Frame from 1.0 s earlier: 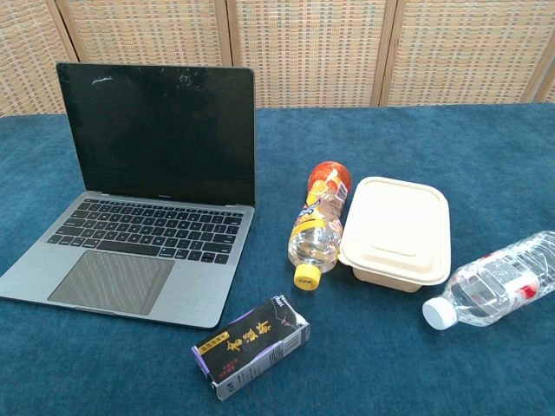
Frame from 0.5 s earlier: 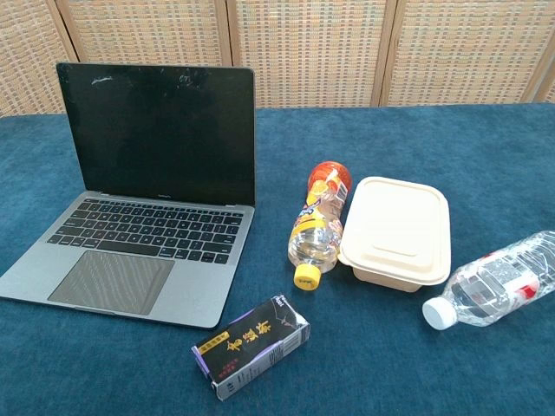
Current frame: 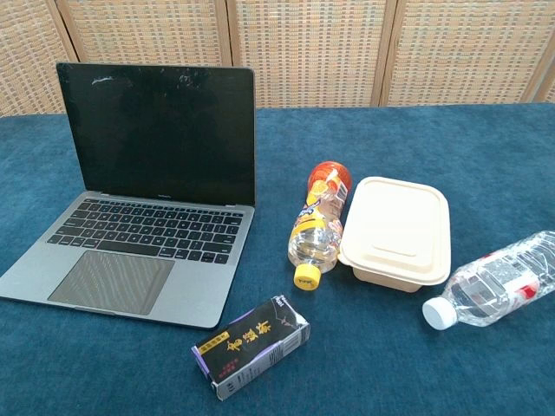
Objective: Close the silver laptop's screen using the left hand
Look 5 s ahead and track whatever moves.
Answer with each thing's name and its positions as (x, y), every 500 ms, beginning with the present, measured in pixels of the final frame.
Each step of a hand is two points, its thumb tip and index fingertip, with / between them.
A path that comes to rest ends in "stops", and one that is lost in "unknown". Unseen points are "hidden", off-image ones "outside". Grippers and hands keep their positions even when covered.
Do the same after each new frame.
five-fingered robot hand: outside outside (0, 31)/(50, 22) (47, 26)/(106, 22) (90, 37)/(140, 36) (97, 41)/(144, 45) (101, 44)/(141, 65) (99, 40)/(133, 72) (91, 36)/(125, 75) (87, 36)/(121, 79) (79, 41)/(111, 89)

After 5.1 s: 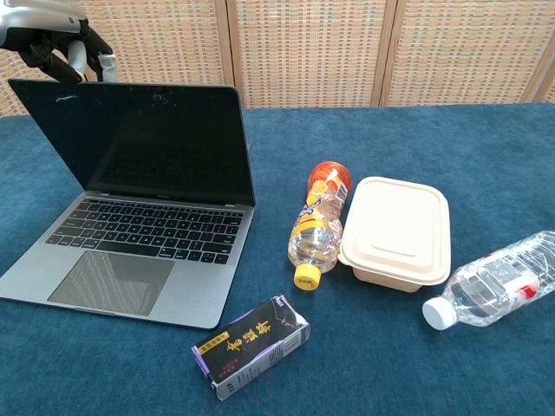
silver laptop: (139, 200) (136, 205) (134, 218) (132, 237) (130, 252) (131, 254) stops
five-fingered robot hand: (77, 42)/(109, 91) (75, 53)/(106, 103) (69, 80)/(97, 130) (59, 120)/(86, 172) (57, 164)/(81, 217) (64, 195)/(84, 245) (71, 215)/(90, 262) (73, 224)/(91, 270) (78, 203)/(88, 229) (12, 202)/(49, 127) outside

